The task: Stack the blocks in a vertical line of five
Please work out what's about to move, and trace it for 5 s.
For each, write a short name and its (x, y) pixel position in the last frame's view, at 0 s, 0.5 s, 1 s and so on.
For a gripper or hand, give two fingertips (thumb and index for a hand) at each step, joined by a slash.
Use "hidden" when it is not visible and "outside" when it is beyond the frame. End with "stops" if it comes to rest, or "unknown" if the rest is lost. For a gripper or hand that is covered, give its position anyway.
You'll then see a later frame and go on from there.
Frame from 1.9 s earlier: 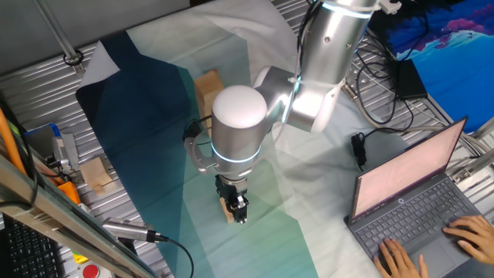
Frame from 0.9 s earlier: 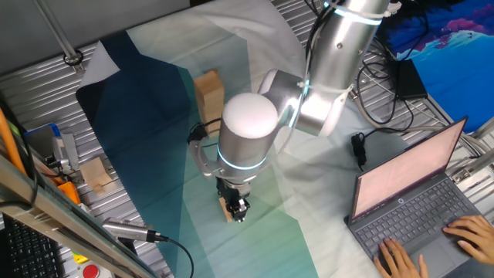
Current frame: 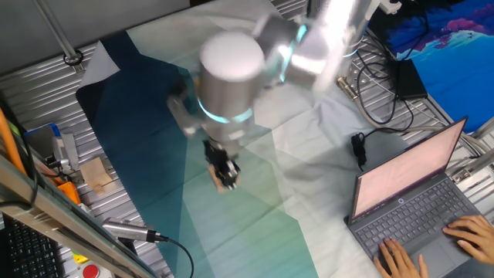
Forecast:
wooden block: (223, 175) (210, 149) (204, 134) (205, 133) (206, 133) (206, 134) (206, 133) (205, 112) (203, 91) (201, 69) (204, 69)
hand on the right: (458, 242)/(443, 229) (458, 242)/(443, 229) (458, 240)/(445, 229) (460, 235)/(448, 223) (461, 234)/(448, 221) (460, 236)/(446, 224) (458, 225)/(448, 209) (454, 221)/(443, 203) (451, 216)/(437, 197) (447, 211)/(432, 192) (461, 238)/(447, 224)
gripper: (224, 183)/(214, 165) (210, 154)/(198, 137) (205, 142)/(193, 125) (207, 142)/(195, 125) (207, 142)/(195, 125) (208, 141)/(195, 126) (208, 141)/(195, 125) (202, 117)/(189, 101) (200, 82)/(187, 67) (201, 74)/(189, 59) (204, 74)/(193, 60)

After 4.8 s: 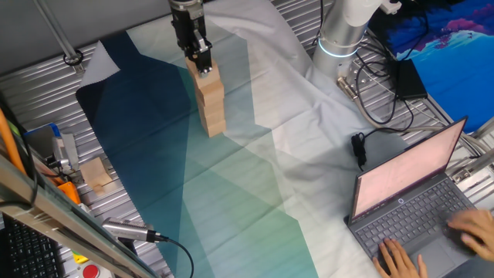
hand on the right: (462, 236)/(448, 223) (460, 242)/(445, 225) (460, 242)/(446, 225) (459, 242)/(446, 225) (458, 242)/(445, 226) (458, 242)/(447, 227) (458, 236)/(448, 215) (446, 223)/(434, 202) (449, 225)/(435, 201) (457, 234)/(443, 223) (459, 233)/(445, 224)

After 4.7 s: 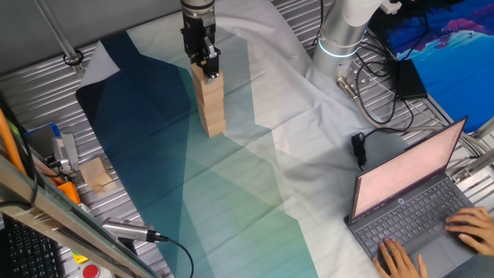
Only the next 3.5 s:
hand on the right: (459, 236)/(445, 228) (459, 231)/(446, 221) (459, 226)/(447, 215) (462, 230)/(448, 220) (458, 226)/(443, 214) (453, 219)/(439, 203) (464, 231)/(449, 222) (464, 231)/(448, 221)
gripper: (209, 80)/(197, 66) (209, 81)/(197, 67) (210, 83)/(198, 69) (212, 84)/(196, 66) (208, 85)/(186, 61) (190, 95)/(171, 74) (174, 119)/(157, 98) (164, 133)/(156, 124)

